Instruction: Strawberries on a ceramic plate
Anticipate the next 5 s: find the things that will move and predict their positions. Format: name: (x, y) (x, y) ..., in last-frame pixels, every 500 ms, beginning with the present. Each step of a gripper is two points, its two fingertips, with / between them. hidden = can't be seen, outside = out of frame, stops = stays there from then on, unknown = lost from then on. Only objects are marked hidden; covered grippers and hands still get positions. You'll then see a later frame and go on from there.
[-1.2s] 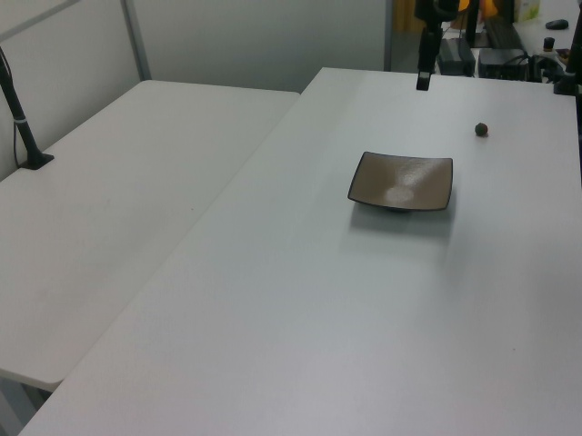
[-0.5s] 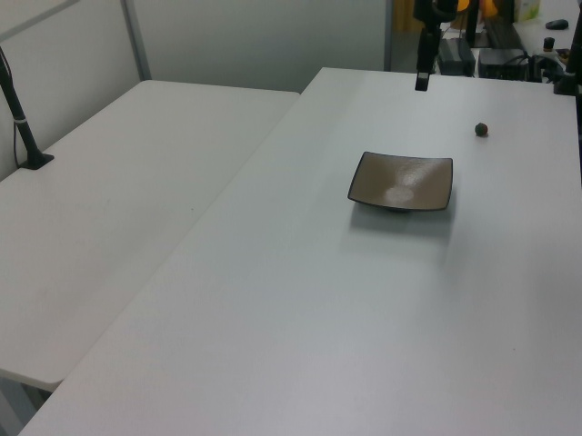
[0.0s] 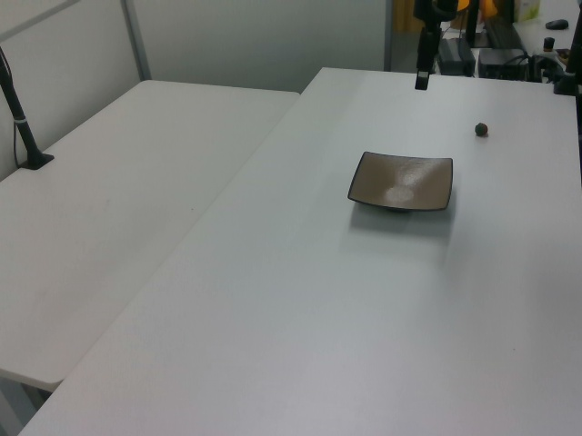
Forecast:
small red strawberry: (481, 130) (481, 130) (481, 130) (481, 130) (481, 130) (481, 130) (481, 130) (481, 130) (481, 130) (481, 129) (479, 102)
gripper: (425, 74)/(421, 90) (427, 72)/(422, 87) (430, 68)/(428, 84) (449, 63)/(460, 76) (471, 66)/(487, 78) (474, 85)/(492, 99) (473, 98)/(490, 114) (475, 115)/(493, 130) (476, 124)/(491, 138) (480, 130)/(486, 135) (478, 106)/(484, 111)

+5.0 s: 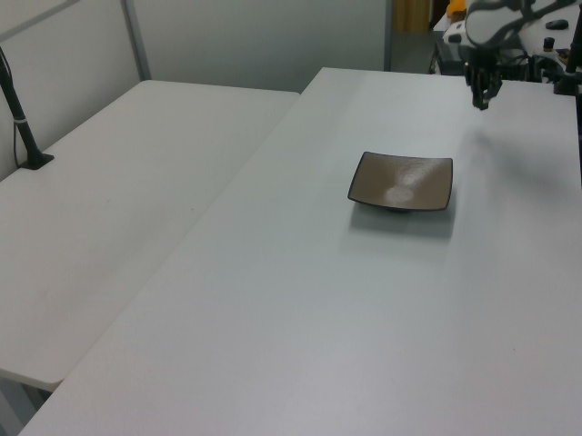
small red strawberry: (479, 102) (480, 70) (452, 70) (416, 103) (402, 142) (398, 169) (398, 191) stops
gripper: (478, 105)/(484, 110) (483, 75)/(489, 80) (450, 69)/(452, 73) (419, 101)/(418, 106) (404, 144)/(402, 150) (397, 175)/(395, 181) (396, 180)/(393, 193) (396, 159)/(388, 178) (418, 96)/(408, 112) (441, 55)/(430, 70) (451, 42)/(437, 54)

